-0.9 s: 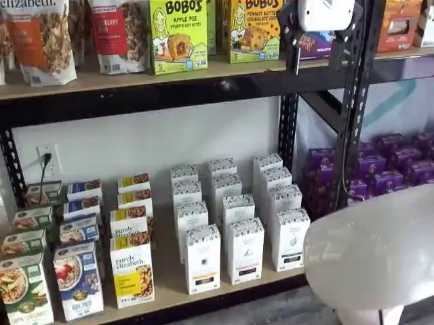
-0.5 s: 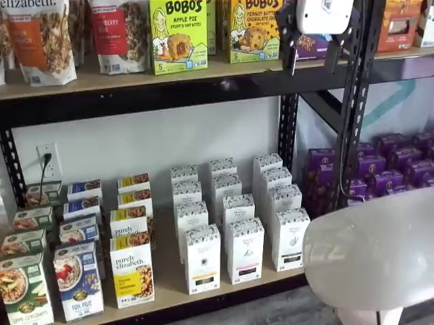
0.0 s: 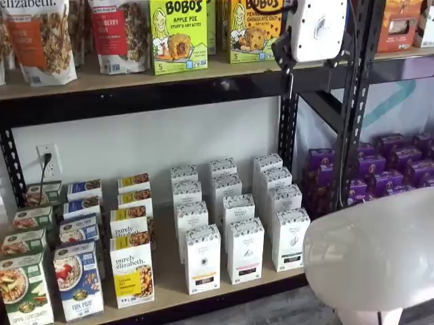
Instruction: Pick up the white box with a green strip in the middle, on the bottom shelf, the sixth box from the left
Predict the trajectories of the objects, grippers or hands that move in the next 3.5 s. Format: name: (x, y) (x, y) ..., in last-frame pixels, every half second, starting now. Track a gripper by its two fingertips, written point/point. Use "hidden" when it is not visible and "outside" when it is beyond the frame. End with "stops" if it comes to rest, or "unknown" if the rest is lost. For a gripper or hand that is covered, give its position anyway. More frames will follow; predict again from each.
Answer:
white gripper with black fingers: (290, 99)/(328, 94) (295, 125)/(332, 119) (296, 156)/(328, 148) (290, 183)/(323, 176) (281, 207)/(314, 202) (279, 220)/(311, 215) (276, 231)/(309, 225) (274, 237)/(306, 232)

